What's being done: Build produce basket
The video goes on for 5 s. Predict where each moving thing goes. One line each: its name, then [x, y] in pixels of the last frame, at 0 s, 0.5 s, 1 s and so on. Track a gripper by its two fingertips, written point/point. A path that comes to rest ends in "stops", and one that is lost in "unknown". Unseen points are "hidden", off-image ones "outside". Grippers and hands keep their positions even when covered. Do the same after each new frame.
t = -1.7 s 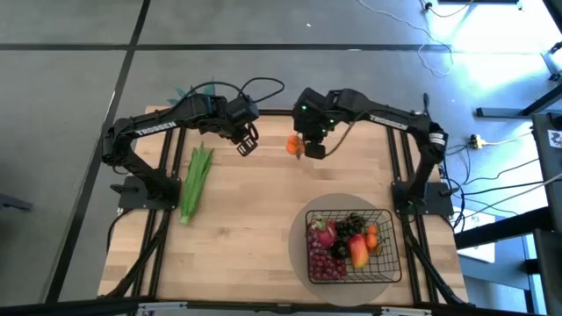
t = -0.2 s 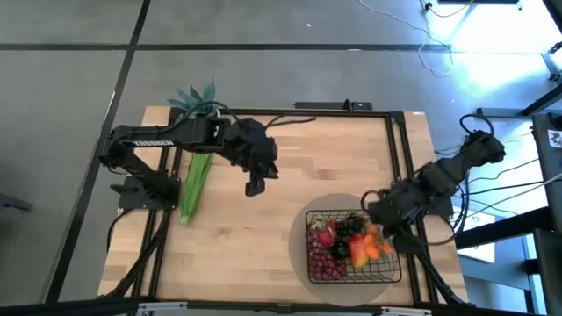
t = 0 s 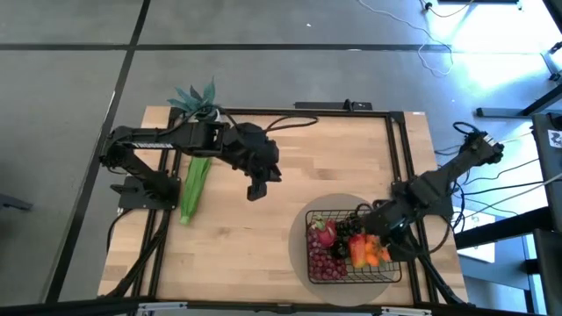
green leafy vegetable: [195, 182] [195, 182] [195, 182] [195, 182] [195, 182] [195, 182] [195, 182] [195, 182] [195, 183] [209, 183] [248, 174]
robot's left gripper: [281, 175]/[281, 179] [282, 179]/[282, 183] [276, 180]/[277, 184] [235, 161]/[238, 164] [213, 155]/[216, 157] [211, 151]/[215, 153] [209, 148]/[212, 150] [209, 153]/[212, 155] [211, 156]/[211, 156] [226, 162]/[226, 162] [253, 160]/[253, 160]
robot's right gripper: [383, 245]/[383, 245] [375, 250]/[375, 250] [376, 252]/[375, 248] [365, 230]/[363, 226] [356, 202]/[355, 197] [352, 190]/[351, 185] [350, 184]/[350, 180] [350, 184]/[350, 180] [350, 184]/[350, 179] [350, 184]/[350, 180] [356, 186]/[355, 181]

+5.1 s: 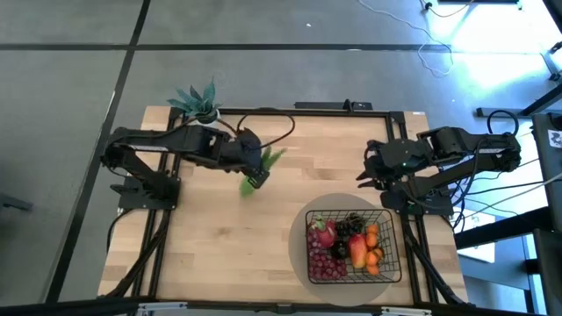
green leafy vegetable: [258, 171] [268, 170] [294, 184] [331, 208] [352, 222] [361, 230] [365, 236] stops
robot's left gripper: [257, 160]/[257, 160] [278, 150]/[278, 150] [300, 172]/[300, 172] [339, 203]/[339, 203] [367, 210]/[367, 210] [373, 218]/[373, 218] [373, 230]/[373, 230] [372, 243]/[372, 243] [370, 243]/[370, 243] [368, 240]/[369, 243] [368, 235]/[369, 240]
robot's right gripper: [358, 186]/[357, 181] [363, 184]/[362, 181] [364, 182]/[363, 178] [372, 183]/[371, 179] [385, 178]/[383, 174] [388, 177]/[386, 173] [388, 177]/[386, 173] [388, 177]/[386, 173] [388, 177]/[386, 173] [388, 177]/[386, 173] [394, 181]/[392, 177]

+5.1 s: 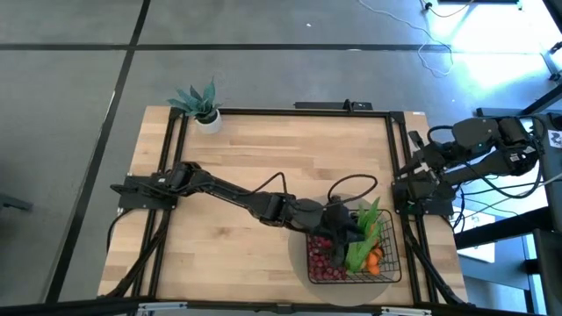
robot's left gripper: [366, 234]/[366, 239] [356, 220]/[357, 225] [323, 198]/[323, 202] [257, 176]/[257, 176] [223, 170]/[223, 170] [202, 171]/[202, 171] [197, 175]/[197, 175] [214, 184]/[214, 184] [222, 190]/[222, 190] stops
robot's right gripper: [396, 182]/[394, 178] [396, 183]/[394, 179] [395, 181]/[394, 178] [390, 174]/[390, 174] [387, 178]/[387, 178] [387, 180]/[387, 180] [387, 180]/[387, 180] [366, 189]/[366, 189] [356, 198]/[356, 198] stops

